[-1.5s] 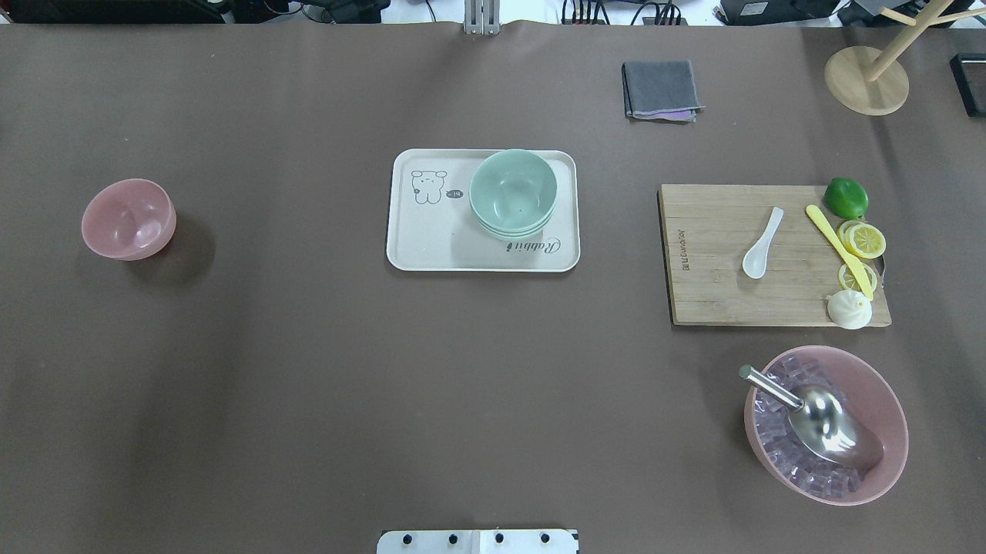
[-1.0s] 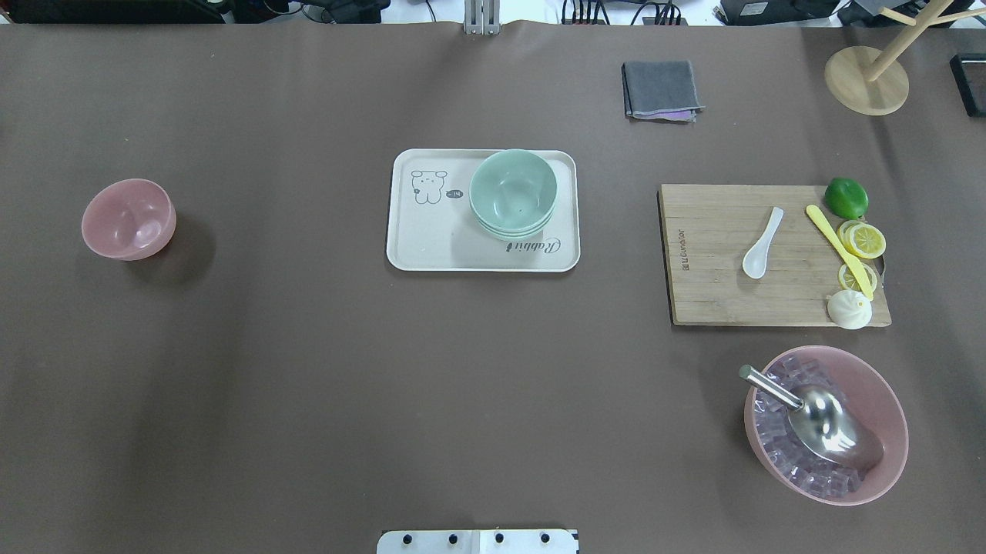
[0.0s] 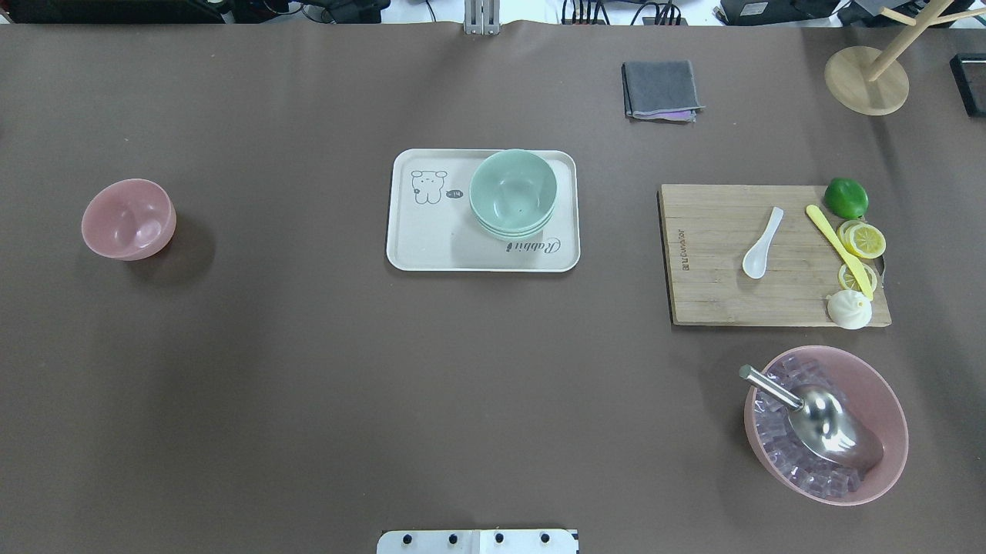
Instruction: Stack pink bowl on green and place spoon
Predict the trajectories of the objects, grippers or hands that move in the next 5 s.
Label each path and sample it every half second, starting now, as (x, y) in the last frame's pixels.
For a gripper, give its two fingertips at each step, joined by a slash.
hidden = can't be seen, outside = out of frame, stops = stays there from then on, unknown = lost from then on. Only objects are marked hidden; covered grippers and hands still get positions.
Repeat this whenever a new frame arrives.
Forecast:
small pink bowl: (129, 218) (129, 218) (129, 218) (129, 218) (129, 218) (129, 219) (129, 223) (140, 213) (177, 175) (288, 152) (418, 179)
robot's left gripper: outside outside outside outside/(33, 167) (41, 192)/(87, 200) (73, 209)/(104, 216) (82, 214)/(107, 219) (98, 214)/(100, 214) (142, 172)/(144, 172) (244, 153)/(246, 153) (371, 186)/(373, 186)
robot's right gripper: outside outside (969, 202)/outside (907, 197)/(959, 182) stops

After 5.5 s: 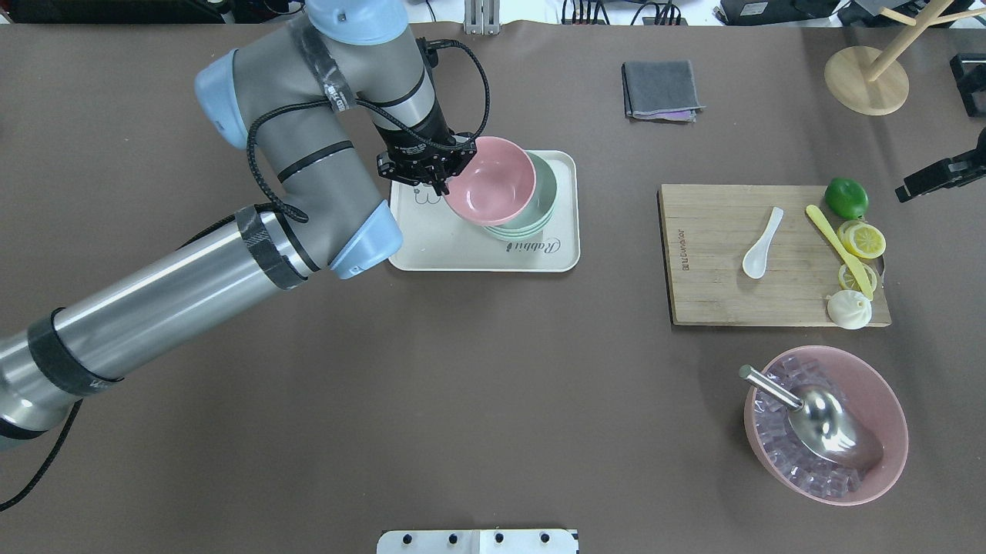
small pink bowl: (490, 182) (505, 184) (507, 185) (510, 189) stops
robot's left gripper: (440, 189)/(443, 189) (459, 192)/(462, 191) (461, 192)/(463, 192) (465, 198)/(467, 197) (466, 201)/(468, 201) (465, 200)/(477, 198) (406, 181)/(462, 170) (221, 138)/(278, 137) outside outside outside
robot's right gripper: (901, 195)/(954, 180) (900, 194)/(953, 179) (900, 193)/(953, 178) (899, 193)/(953, 178) (899, 193)/(953, 178) (900, 192)/(953, 177) (892, 191)/(945, 176) (839, 194)/(895, 189) (795, 199)/(851, 204) (772, 209)/(828, 224) (759, 224)/(809, 241)

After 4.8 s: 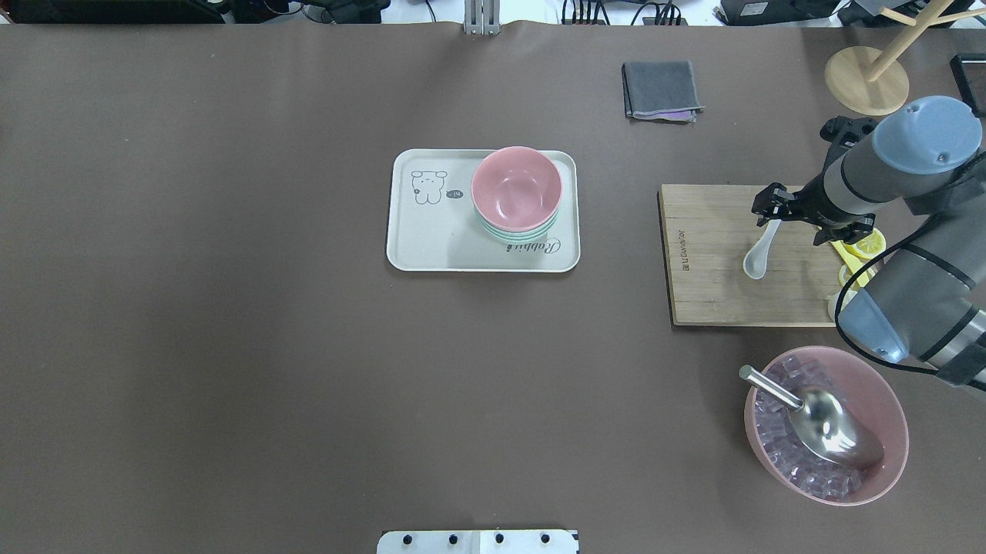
white soup spoon: (761, 248) (761, 248) (763, 251) (759, 249) (736, 233) (713, 218) (646, 188) (566, 156) (527, 165) (517, 175) (519, 180)
robot's right gripper: (761, 220)/(814, 237) (759, 231)/(791, 241) (754, 230)/(785, 241) (762, 234)/(774, 238) (741, 216)/(745, 217) (701, 185)/(705, 187) (651, 161)/(655, 163) (582, 134)/(586, 136) (543, 142)/(547, 144) (532, 154)/(535, 156) (523, 158)/(528, 160)

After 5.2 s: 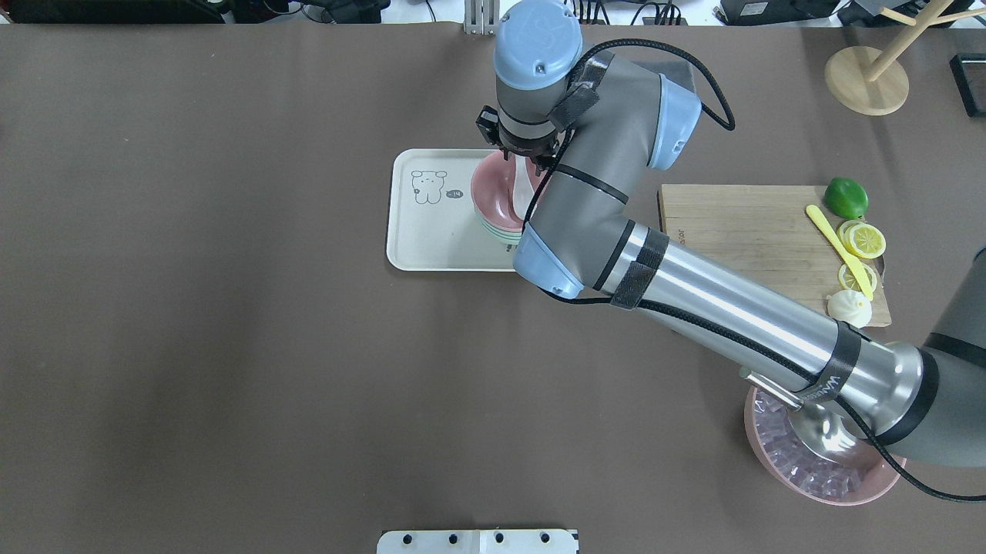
robot's right gripper: (514, 155)/(536, 167) (515, 132)/(568, 156) (604, 111)/(660, 126) (732, 99)/(792, 104) (889, 108)/(950, 105) outside outside outside outside stops

